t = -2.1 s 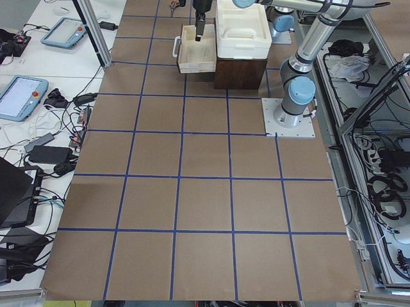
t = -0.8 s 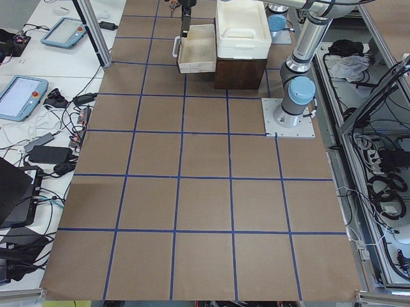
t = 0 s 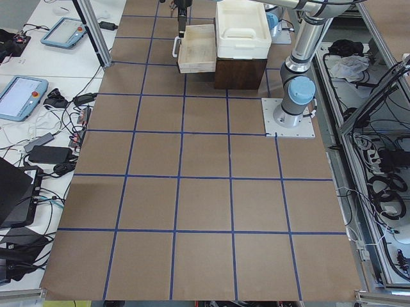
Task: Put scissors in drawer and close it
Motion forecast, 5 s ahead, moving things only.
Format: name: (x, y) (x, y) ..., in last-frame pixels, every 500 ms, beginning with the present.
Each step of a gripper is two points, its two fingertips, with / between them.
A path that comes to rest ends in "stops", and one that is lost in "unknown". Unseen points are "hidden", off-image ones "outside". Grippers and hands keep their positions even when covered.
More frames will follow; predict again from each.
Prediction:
robot's left gripper: (181, 38)/(181, 25) (185, 38)/(185, 25) (188, 39)/(188, 26) stops
robot's right gripper: outside outside outside (177, 5)/(165, 4) (178, 7)/(167, 7) (179, 9)/(169, 8) (177, 10)/(170, 10) (176, 9)/(171, 9) (175, 2)/(170, 1) outside outside

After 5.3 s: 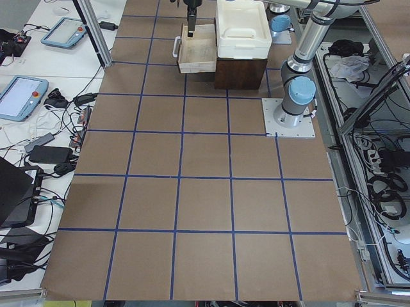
orange-handled scissors: hidden hidden (198, 28) (199, 33) (201, 39) (202, 44) stops
robot's left gripper: (190, 38)/(190, 24) (190, 38)/(190, 24) (190, 38)/(190, 25) (190, 37)/(190, 24) (191, 37)/(190, 24) (191, 36)/(191, 23) (192, 37)/(192, 24) (196, 42)/(195, 29) (191, 46)/(190, 34) (175, 47)/(176, 35) (162, 47)/(163, 36)
robot's right gripper: (182, 1)/(176, 0) (193, 16)/(187, 15) (199, 30)/(193, 29) (202, 38)/(196, 37) (203, 44)/(198, 44) (205, 48)/(199, 47) (206, 50)/(200, 49) (206, 44)/(195, 43) (201, 23)/(186, 21) (204, 1)/outside outside

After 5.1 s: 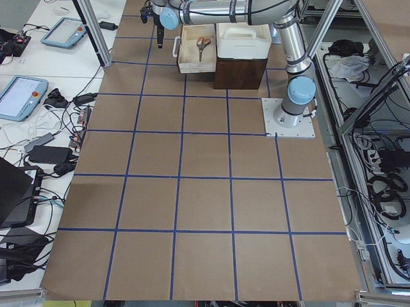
orange-handled scissors: (202, 47) (202, 47) (202, 47) (202, 47) (203, 47) (205, 47) (206, 47) (209, 47) (213, 47) hidden hidden
wooden drawer with white handle: (197, 49) (197, 49) (197, 49) (197, 49) (198, 49) (200, 49) (202, 49) (206, 48) (214, 48) (221, 48) (229, 47)
robot's left gripper: (160, 48)/(161, 38) (157, 53)/(158, 42) (160, 59)/(161, 49) (166, 64)/(168, 54) (170, 65)/(171, 55) (175, 66)/(175, 56) (178, 62)/(178, 53) (182, 59)/(182, 49) (189, 54)/(189, 45) (199, 52)/(199, 43) (207, 51)/(208, 43)

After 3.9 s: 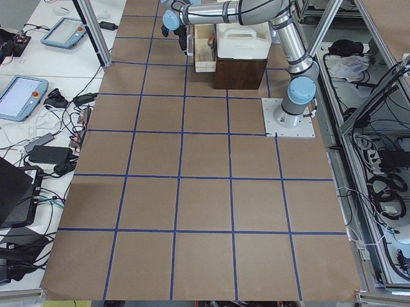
wooden drawer with white handle: (212, 48) (220, 48) (227, 47) (231, 47) stops
robot's left gripper: (187, 55)/(187, 46) (197, 52)/(197, 43) (206, 51)/(206, 43) (207, 52)/(208, 44) (200, 53)/(200, 44) (193, 41)/(194, 32) (203, 27)/(204, 17) (209, 29)/(210, 19) (207, 30)/(208, 19) (202, 35)/(204, 22) (191, 39)/(193, 25)

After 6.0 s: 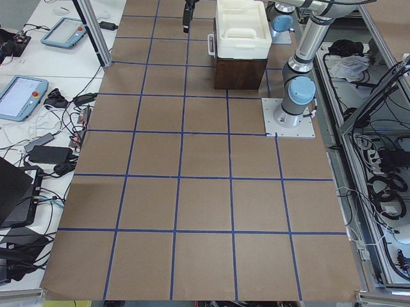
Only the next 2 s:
robot's left gripper: (186, 34)/(189, 22) (189, 35)/(191, 22) (195, 39)/(196, 26) stops

